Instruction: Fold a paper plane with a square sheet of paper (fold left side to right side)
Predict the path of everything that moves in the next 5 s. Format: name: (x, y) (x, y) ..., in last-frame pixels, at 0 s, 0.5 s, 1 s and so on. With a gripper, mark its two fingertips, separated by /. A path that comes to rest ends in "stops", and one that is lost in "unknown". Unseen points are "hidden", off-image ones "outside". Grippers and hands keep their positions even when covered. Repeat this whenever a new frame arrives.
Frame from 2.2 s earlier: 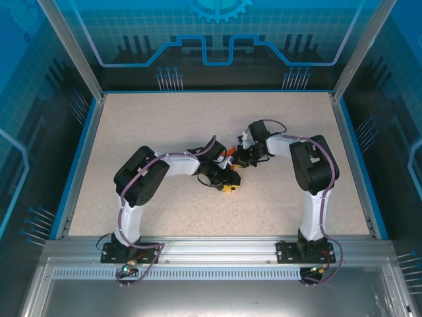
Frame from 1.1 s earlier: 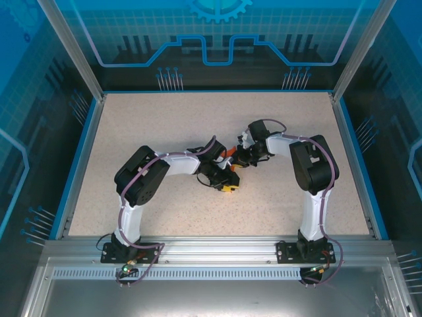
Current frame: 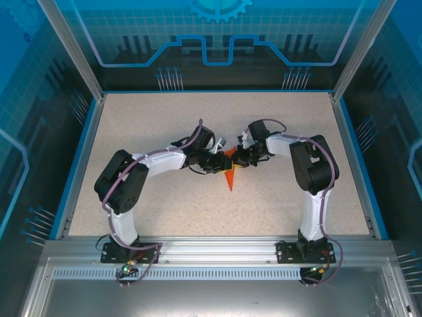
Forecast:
robot's right gripper: (231, 165)/(231, 165) (231, 164)/(231, 164) (230, 162)/(230, 163) (234, 166)/(235, 166) (228, 182)/(228, 182) (228, 183)/(229, 184) (230, 185)/(230, 185) (230, 187)/(231, 187) (231, 191)/(231, 191) (232, 195)/(232, 195) (229, 185)/(229, 185)

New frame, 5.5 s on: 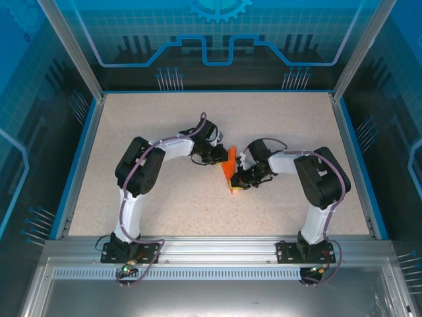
robot's left gripper: (224, 162)/(227, 161) (223, 163)/(225, 162) (223, 162)/(225, 162) (222, 161)/(227, 159) (231, 155)/(235, 154) (232, 161)/(235, 160) stops
robot's right gripper: (231, 188)/(231, 188) (231, 185)/(231, 185) (230, 175)/(230, 175) (228, 176)/(229, 176) (228, 176)/(229, 176) (228, 176)/(229, 176) (227, 172)/(228, 172) (227, 178)/(227, 178) (227, 184)/(227, 184) (227, 185)/(227, 185) (227, 175)/(227, 175)

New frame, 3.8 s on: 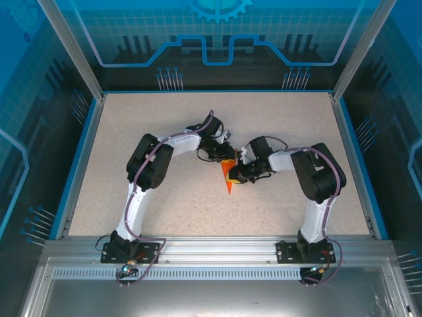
robot's left gripper: (230, 161)/(233, 160) (230, 161)/(233, 160) (230, 161)/(233, 160) (230, 161)/(233, 160) (230, 161)/(233, 160) (229, 150)/(235, 148) (202, 150)/(211, 147) (190, 166)/(200, 163) (188, 165)/(199, 162) (185, 162)/(197, 158) (185, 161)/(198, 157)
robot's right gripper: (227, 180)/(227, 180) (224, 191)/(224, 191) (227, 176)/(228, 176) (227, 174)/(228, 175) (227, 185)/(227, 185) (239, 171)/(243, 173) (222, 169)/(234, 167) (227, 168)/(236, 166) (235, 163)/(235, 163) (240, 170)/(240, 170) (249, 165)/(254, 166)

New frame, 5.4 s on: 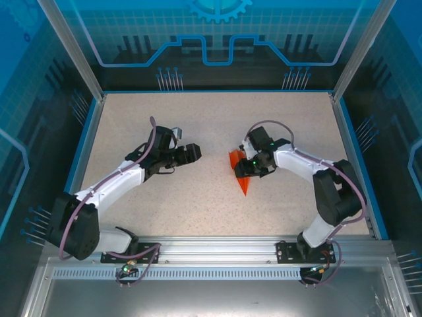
orange paper plane: (240, 170) (241, 170) (240, 170) (236, 167) (232, 149) (230, 139) stops
robot's left gripper: (184, 157)/(199, 153) (182, 156)/(198, 151) (182, 156)/(198, 151) (181, 156)/(198, 152) (177, 154)/(196, 150) (173, 156)/(192, 153) (172, 158)/(191, 155) (171, 155)/(190, 150) (149, 150)/(170, 142) (124, 156)/(148, 150) (127, 152)/(150, 150)
robot's right gripper: (238, 175)/(247, 173) (241, 175)/(252, 173) (239, 178)/(247, 177) (239, 175)/(240, 175) (232, 144)/(232, 144) (233, 146)/(233, 146) (231, 146)/(233, 146) (231, 144)/(241, 142) (268, 143)/(293, 143) (284, 159)/(307, 160) (275, 148)/(298, 147)

